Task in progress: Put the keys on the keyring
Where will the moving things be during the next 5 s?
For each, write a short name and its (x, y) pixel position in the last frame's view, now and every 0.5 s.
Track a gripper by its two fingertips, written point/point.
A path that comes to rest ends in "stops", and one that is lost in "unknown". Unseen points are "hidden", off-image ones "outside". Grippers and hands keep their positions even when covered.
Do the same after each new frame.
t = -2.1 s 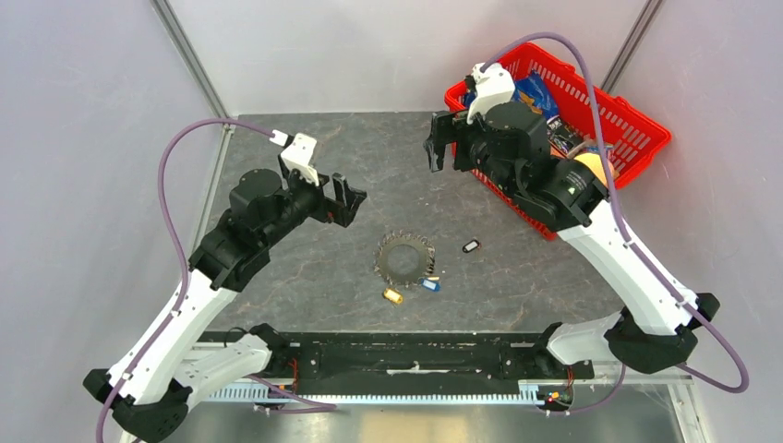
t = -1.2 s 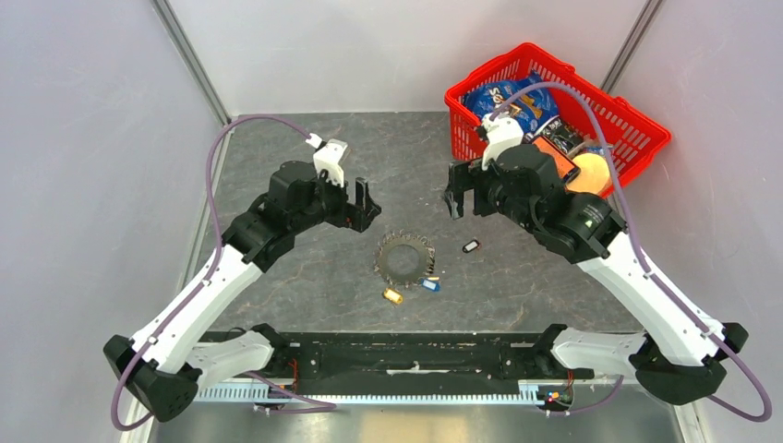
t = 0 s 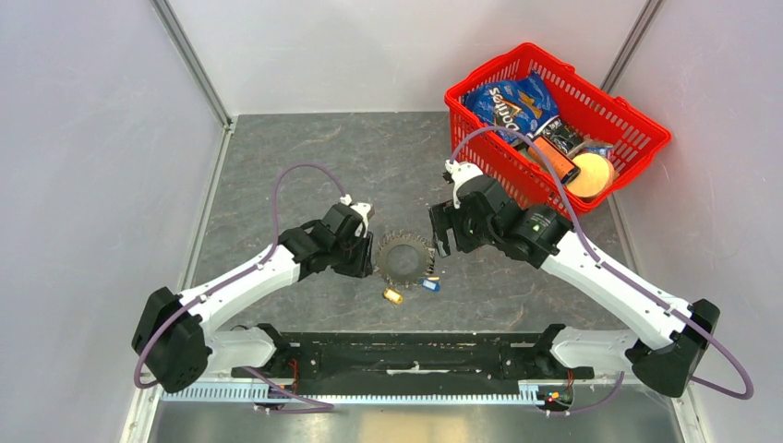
large metal keyring with tagged keys: (405, 262) (405, 262) (405, 262) (405, 262) (405, 262) (404, 262) (398, 261) (387, 282) (407, 303) (412, 308) (412, 308)
robot's left gripper: (362, 269)/(371, 271) (367, 275)/(375, 276) (369, 278)/(377, 279) (373, 273)/(380, 275) (376, 269)/(381, 270) (381, 271)/(381, 271) (379, 259)/(379, 259) (374, 245)/(374, 245) (377, 257)/(378, 259) (376, 261)/(380, 265) (371, 293)/(379, 297)
robot's right gripper: (435, 242)/(467, 230) (436, 246)/(467, 233) (436, 249)/(466, 236) (436, 251)/(466, 238) (437, 253)/(467, 240) (438, 254)/(468, 241) (437, 256)/(466, 242) (437, 253)/(466, 239) (430, 256)/(456, 240) (431, 267)/(457, 252) (435, 288)/(460, 274)

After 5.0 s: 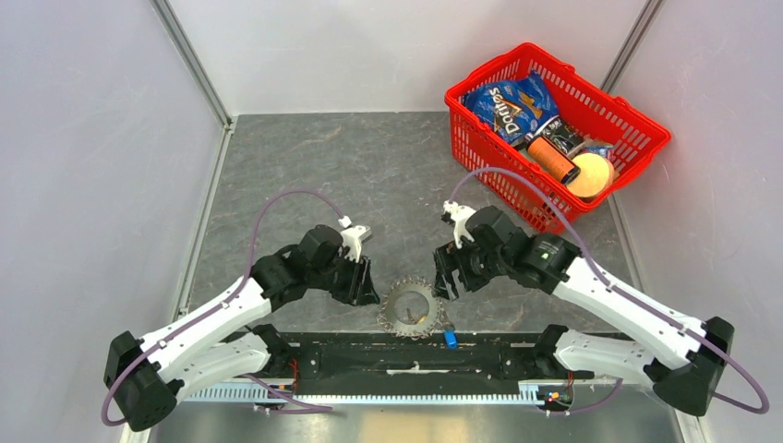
robot's left gripper: (370, 296)/(378, 299) (371, 299)/(380, 302) (371, 297)/(380, 300) (371, 297)/(379, 300) (370, 296)/(379, 299) (370, 296)/(379, 299) (370, 297)/(379, 300) (370, 297)/(379, 300) (382, 287)/(389, 291) (373, 293)/(381, 296) (381, 279)/(388, 285)
robot's right gripper: (434, 293)/(458, 280) (419, 325)/(431, 312) (419, 328)/(428, 317) (412, 330)/(420, 321) (412, 331)/(418, 324) (414, 331)/(418, 326) (415, 332)/(418, 329) (417, 331)/(417, 331) (421, 323)/(421, 323) (413, 299)/(413, 299) (406, 287)/(406, 287)

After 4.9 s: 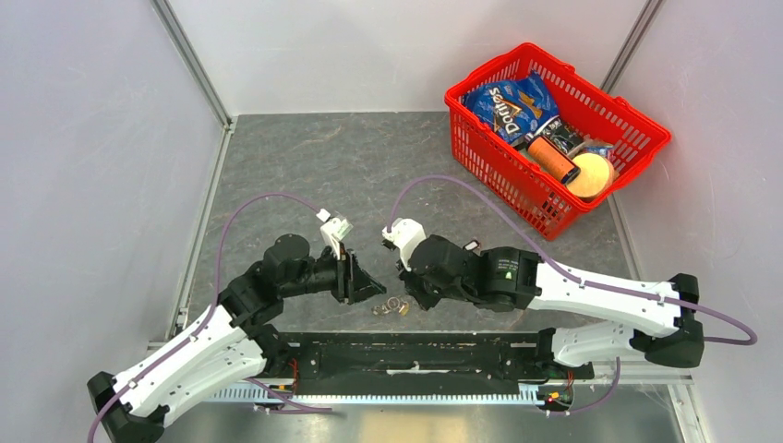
large metal keyring with tagged keys: (401, 303) (398, 297) (399, 286) (401, 276) (401, 269) (401, 261) (406, 246) (407, 241) (405, 240) (411, 270) (418, 300)
robot's left gripper: (378, 283)/(385, 288) (385, 275)/(390, 281) (373, 266)/(377, 275) (363, 261)/(368, 268) (360, 259)/(365, 266) (355, 262)/(359, 269) (354, 260)/(354, 267) (365, 254)/(362, 260) (365, 251)/(361, 258) (332, 251)/(328, 263) (348, 249)/(348, 265)
robot's right gripper: (407, 288)/(407, 288) (405, 276)/(405, 276) (411, 265)/(411, 265) (416, 248)/(416, 248) (412, 245)/(412, 245) (413, 235)/(413, 235) (422, 212)/(422, 212) (420, 195)/(420, 195) (421, 199)/(421, 199) (423, 233)/(423, 233) (426, 273)/(426, 273)

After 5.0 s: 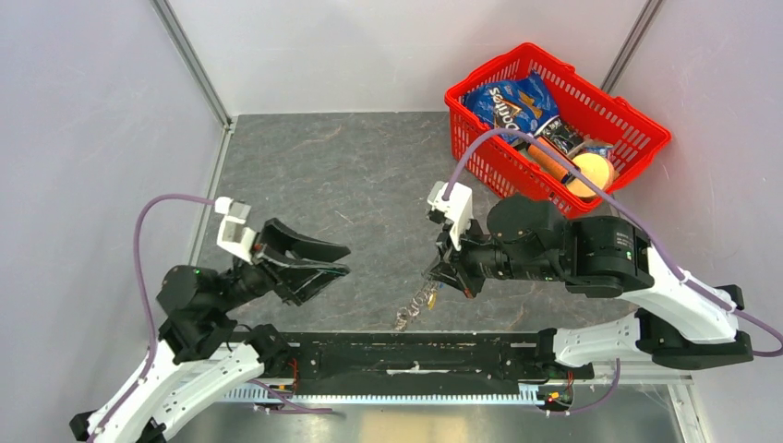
large metal keyring with tagged keys: (418, 301) (415, 313) (408, 319) (397, 316) (385, 313) stops
robot's left gripper: (349, 249)/(349, 265) (379, 256)/(377, 273) (389, 268)/(384, 285) (387, 275)/(380, 290) (386, 277)/(380, 291) (385, 280)/(383, 285) (383, 283)/(381, 286) (382, 284)/(382, 284) (380, 284)/(380, 284) (383, 283)/(383, 283) (387, 286)/(387, 286)
robot's right gripper: (426, 273)/(426, 273) (417, 292)/(417, 292) (407, 290)/(407, 290) (393, 288)/(393, 288) (387, 280)/(387, 280) (381, 277)/(381, 277) (379, 278)/(379, 278) (379, 278)/(379, 278) (386, 280)/(386, 280) stops

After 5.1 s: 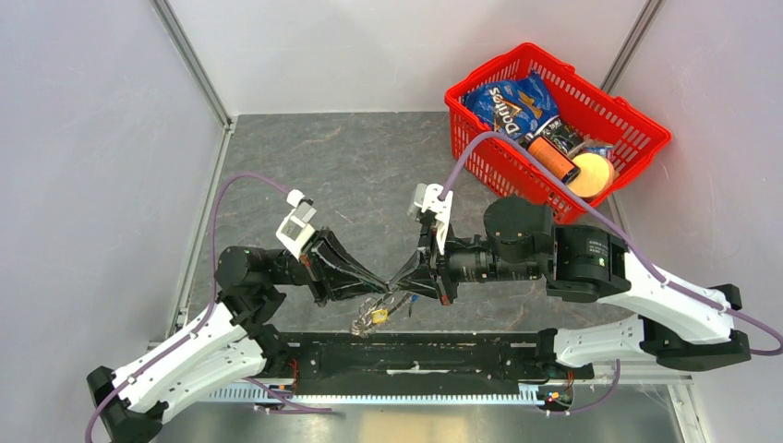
large metal keyring with tagged keys: (380, 312) (384, 316) (385, 319) (387, 318) (388, 323) (381, 334) (367, 344) (363, 349) (359, 353) (356, 357) (355, 359)
robot's left gripper: (388, 286)/(388, 286) (391, 289)/(391, 289) (391, 290)/(391, 290) (389, 294)/(389, 294) (389, 303)/(389, 303) (379, 314)/(379, 314) (366, 324)/(366, 324) (360, 330)/(360, 330) (356, 336)/(356, 336) (353, 341)/(353, 341) (353, 343)/(353, 343)
robot's right gripper: (389, 283)/(389, 283) (389, 285)/(389, 285) (389, 285)/(389, 285) (412, 281)/(417, 259) (437, 253)/(452, 237) (450, 261)/(470, 255) (466, 255)/(486, 257) (467, 243)/(483, 250) (470, 238)/(483, 248) stops

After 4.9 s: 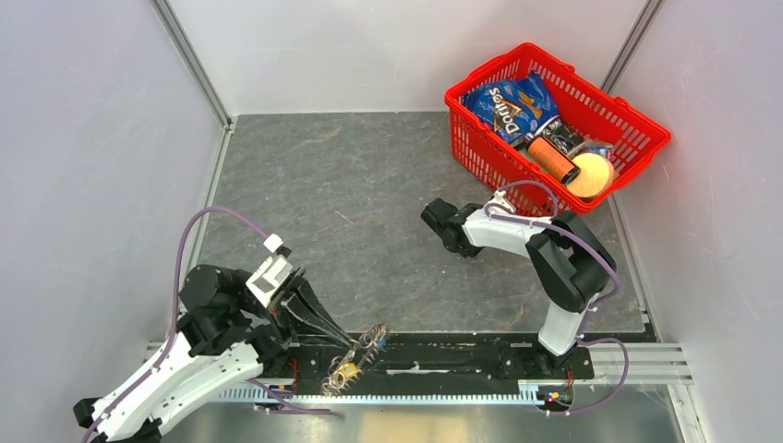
robot's right gripper: (473, 234)/(481, 243) (476, 238)/(478, 240) (476, 237)/(476, 237) (461, 231)/(461, 231) (475, 231)/(489, 236) (484, 243)/(506, 251) (484, 241)/(501, 248) (485, 241)/(490, 243) (459, 248)/(461, 249) (467, 252)/(478, 255) (479, 238)/(495, 243)

